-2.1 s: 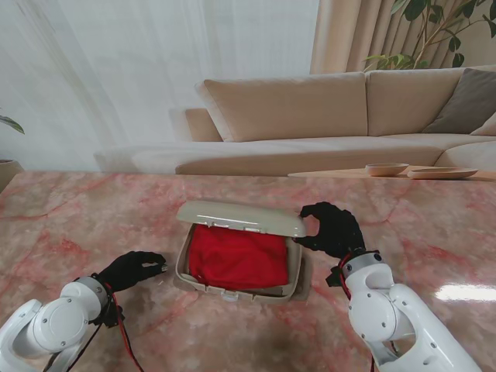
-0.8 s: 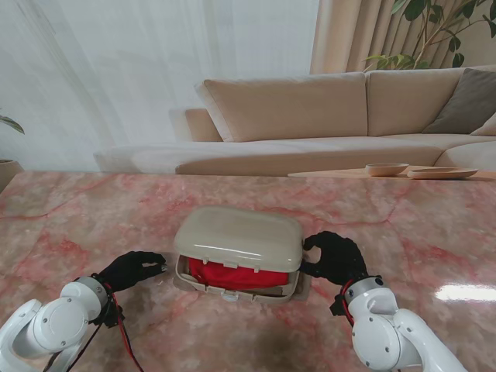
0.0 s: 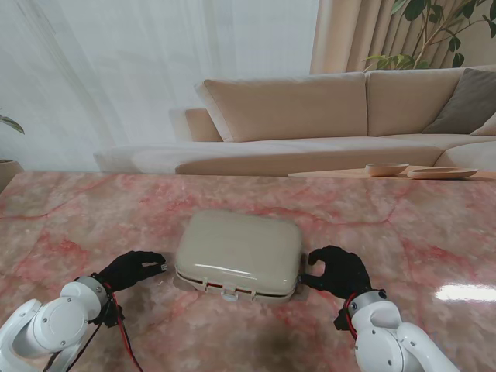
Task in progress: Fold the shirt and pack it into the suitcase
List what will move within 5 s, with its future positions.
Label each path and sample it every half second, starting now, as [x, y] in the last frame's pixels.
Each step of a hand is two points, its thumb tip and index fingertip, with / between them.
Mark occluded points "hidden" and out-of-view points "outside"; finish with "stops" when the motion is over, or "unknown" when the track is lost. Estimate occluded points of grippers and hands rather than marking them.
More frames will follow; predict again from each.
left robot hand: [164, 267]/[164, 260] [164, 267]/[163, 260] [162, 264]/[163, 255] [160, 259]/[163, 250] [163, 245]/[172, 234] [184, 258]/[199, 243] [194, 292]/[213, 276] [198, 314]/[218, 300] [203, 320]/[220, 307] [208, 325]/[223, 314] [210, 315]/[225, 307]
right robot hand: [300, 278]/[311, 261] [304, 275]/[315, 257] [280, 266]/[286, 248] [254, 258]/[253, 243] [242, 256]/[236, 242] stops

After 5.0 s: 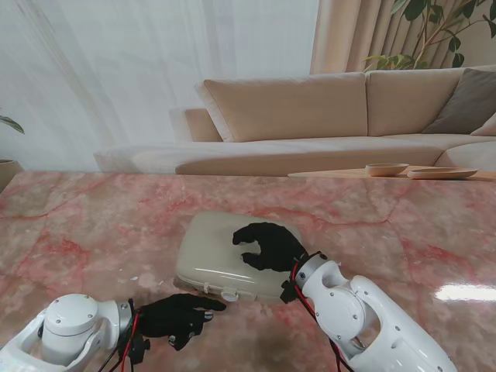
left robot hand: [210, 315]/[225, 307] [210, 308]/[224, 301] [211, 311]/[227, 302] [211, 313]/[229, 306] [211, 313]/[231, 303] [212, 308]/[232, 301] [213, 302]/[233, 295] [209, 294]/[230, 285] [201, 274]/[220, 260] [190, 232]/[204, 220] [177, 208]/[183, 197]
right robot hand: [243, 257]/[235, 242] [244, 256]/[236, 241] [244, 256]/[236, 241] [244, 256]/[236, 241] [244, 256]/[236, 241] [245, 256]/[236, 241] [245, 255]/[236, 241] [246, 255]/[238, 240] [251, 253]/[246, 236] [274, 240]/[271, 222] [295, 229]/[296, 212]

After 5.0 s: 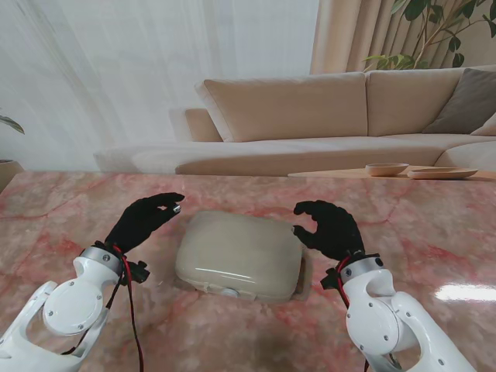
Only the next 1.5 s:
left robot hand: [177, 208]/[183, 197] [175, 200]/[176, 187] [168, 200]/[168, 187] [167, 204]/[166, 191]
right robot hand: [295, 229]/[296, 212] [306, 224]/[315, 210] [317, 226]/[328, 214] [319, 229]/[330, 218]

